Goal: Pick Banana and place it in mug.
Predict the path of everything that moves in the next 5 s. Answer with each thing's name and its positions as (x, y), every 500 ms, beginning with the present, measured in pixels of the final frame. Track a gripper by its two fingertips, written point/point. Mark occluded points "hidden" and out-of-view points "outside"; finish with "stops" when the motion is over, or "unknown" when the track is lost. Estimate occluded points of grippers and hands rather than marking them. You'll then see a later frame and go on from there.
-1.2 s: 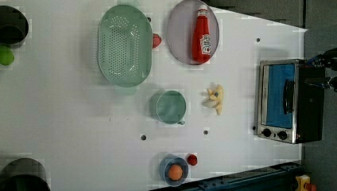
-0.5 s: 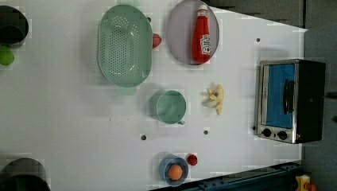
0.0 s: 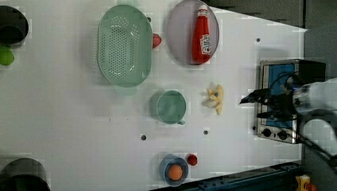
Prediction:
peeled toy banana: (215, 99) (215, 99) (215, 98) (214, 95) (231, 94) (269, 90) (265, 92) (196, 110) (180, 111) (167, 110) (167, 110)
black robot gripper: (240, 103)/(257, 116) (230, 92)/(245, 102) (206, 103)/(223, 109) (205, 102)/(217, 106) (221, 102)/(230, 106) (255, 100)/(263, 105) (249, 103)/(257, 110) (180, 122)/(190, 127) (176, 114)/(189, 124) (189, 104)/(207, 121) (232, 99)/(250, 119)

